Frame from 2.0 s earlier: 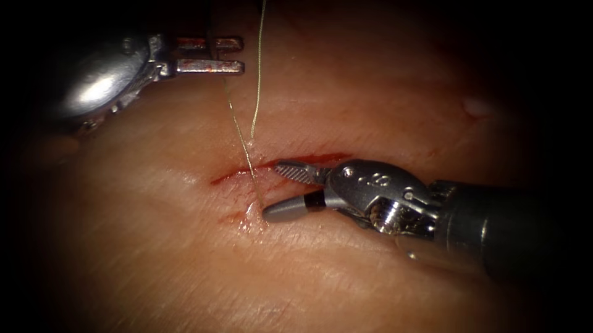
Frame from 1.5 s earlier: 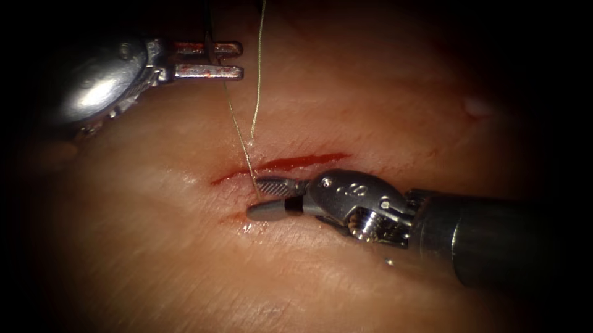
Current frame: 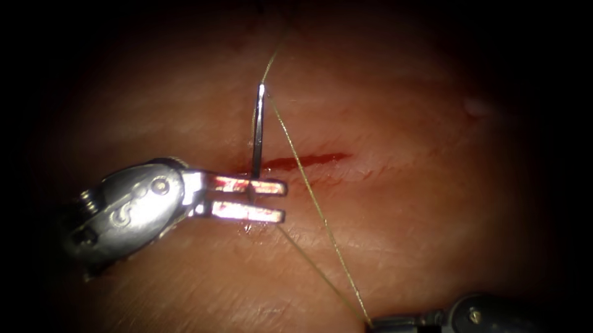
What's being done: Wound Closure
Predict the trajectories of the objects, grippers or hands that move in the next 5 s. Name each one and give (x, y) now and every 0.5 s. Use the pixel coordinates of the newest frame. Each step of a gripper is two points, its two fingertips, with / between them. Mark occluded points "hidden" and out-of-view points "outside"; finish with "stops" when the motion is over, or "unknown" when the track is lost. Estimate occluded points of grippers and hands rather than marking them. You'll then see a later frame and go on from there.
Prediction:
curved suture needle: (258, 143) (174, 125) (138, 114) (134, 108) (154, 106) (180, 106) (207, 106) hidden hidden hidden hidden
green suture thread: (310, 196) (257, 137) (234, 112) (231, 111) (253, 133) (283, 162) (312, 190) (310, 159) (307, 128) (302, 112) (303, 111)
left gripper: (286, 189)/(284, 216) (188, 171)/(185, 200) (146, 159)/(142, 189) (142, 151)/(137, 181) (165, 150)/(160, 179) (194, 149)/(190, 178) (224, 149)/(220, 178) (163, 133)/(159, 161) (101, 117)/(99, 145) (73, 107)/(71, 133) (101, 108)/(100, 134)
right gripper: (368, 322)/(369, 329) (359, 277)/(359, 326) (328, 233)/(323, 294) (282, 190)/(270, 244) (309, 218)/(299, 258) (353, 265)/(348, 289) (397, 311)/(397, 319) (402, 300)/(398, 325) (408, 289)/(400, 330) (377, 232)/(363, 290) (328, 211)/(313, 267)

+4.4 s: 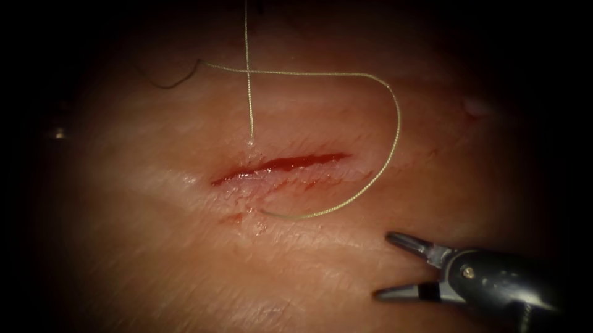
curved suture needle: hidden hidden (127, 74) (137, 77) (151, 86) (166, 93) (184, 97) (200, 97) (211, 103) (219, 109) (210, 108)
green suture thread: (301, 112) (303, 112) (305, 111) (306, 109) (320, 121) (346, 145) (371, 171) (366, 171) (357, 173) (343, 171) (329, 166)
left gripper: (67, 106)/(66, 133) (96, 108)/(94, 134) (125, 109)/(123, 135) (148, 112)/(147, 138) (163, 117)/(162, 142) (181, 124)/(180, 149) (202, 132)/(200, 161) (220, 135)/(218, 164) (231, 140)/(229, 167) (238, 146)/(236, 173) (228, 143)/(227, 170)
right gripper: (386, 236)/(373, 295) (337, 215)/(323, 272) (288, 194)/(273, 248) (260, 196)/(252, 222) (296, 225)/(294, 233) (383, 271)/(383, 280) (469, 318)/(468, 327) (514, 301)/(505, 332) outside (467, 155)/(446, 221) (319, 177)/(290, 230)

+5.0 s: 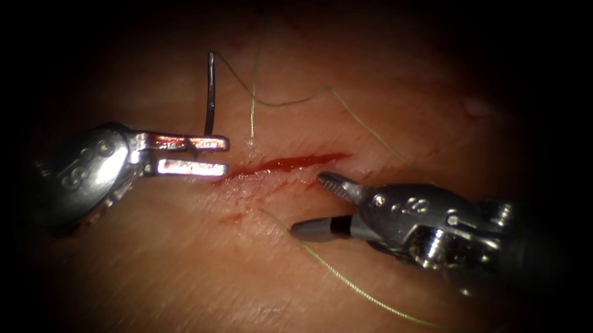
curved suture needle: (210, 108) (214, 112) (218, 117) (230, 124) (254, 136) (264, 132) (225, 112) (212, 114) (217, 126) (223, 137) (223, 143)
green suture thread: (329, 166) (343, 166) (357, 166) (365, 168) (362, 170) (361, 175) (369, 170) (360, 163) (347, 146) (339, 131) (342, 141)
left gripper: (228, 143)/(227, 170) (232, 149)/(230, 176) (235, 154)/(233, 181) (246, 164)/(243, 191) (267, 181)/(263, 209) (275, 179)/(270, 207) (232, 152)/(227, 179) (215, 154)/(211, 181) (220, 169)/(215, 196) (225, 182)/(221, 209) (225, 188)/(221, 214)
right gripper: (319, 177)/(290, 230) (331, 208)/(312, 244) (342, 240)/(334, 257) (367, 271)/(365, 277) (412, 300)/(410, 307) outside (488, 259)/(468, 316) (374, 188)/(348, 250) (309, 189)/(289, 235) (277, 216)/(267, 241) (307, 256)/(304, 266)

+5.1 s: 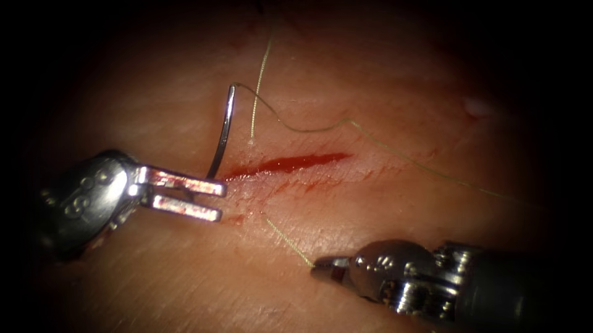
green suture thread: (343, 143) (341, 152) (340, 160) (337, 166) (329, 166) (321, 166) (317, 165) (324, 159) (329, 162) stops
left gripper: (225, 190)/(221, 216) (226, 192)/(222, 218) (227, 195)/(223, 221) (228, 197)/(223, 223) (229, 197)/(224, 223) (230, 197)/(225, 223) (230, 197)/(225, 223) (228, 197)/(223, 223) (226, 199)/(221, 225) (228, 203)/(222, 228) (229, 204)/(224, 229)
right gripper: (313, 264)/(311, 271) outside outside outside outside outside (331, 152)/(303, 219) (271, 197)/(247, 253) (282, 238)/(278, 245) (316, 275)/(311, 283) outside

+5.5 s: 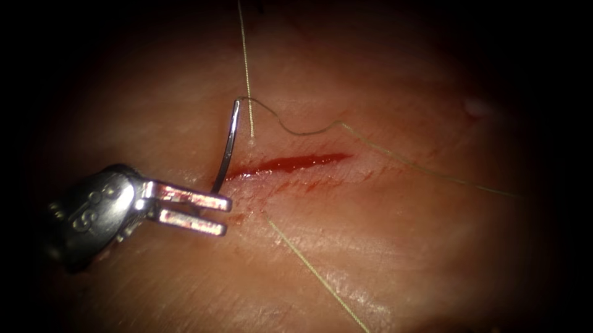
green suture thread: (329, 165) (331, 165) (335, 166) (357, 163) (355, 158) (339, 165) (335, 165) (333, 158) (330, 150) (329, 146) (329, 152)
right gripper: outside outside outside outside outside (314, 165)/(294, 226) (293, 182)/(274, 235) (292, 210)/(279, 244) (297, 241)/(293, 253) (309, 267)/(307, 275) (337, 297)/(334, 304)

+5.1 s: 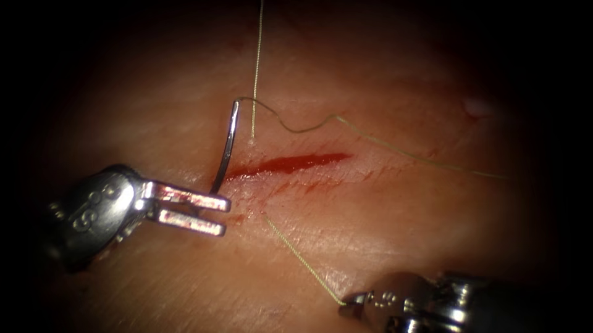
green suture thread: (329, 154) (332, 160) (334, 163) (334, 163) (335, 165) (333, 165) (333, 165) (334, 159) (332, 153) (336, 160) (337, 166)
right gripper: (343, 302)/(339, 310) (366, 321)/(363, 328) (393, 328)/(388, 332) (430, 296)/(418, 319) (488, 184)/(469, 251) (378, 192)/(356, 253) (294, 203)/(270, 258) (302, 231)/(287, 264) (305, 261)/(301, 270) (331, 290)/(326, 299) (344, 309)/(338, 317)

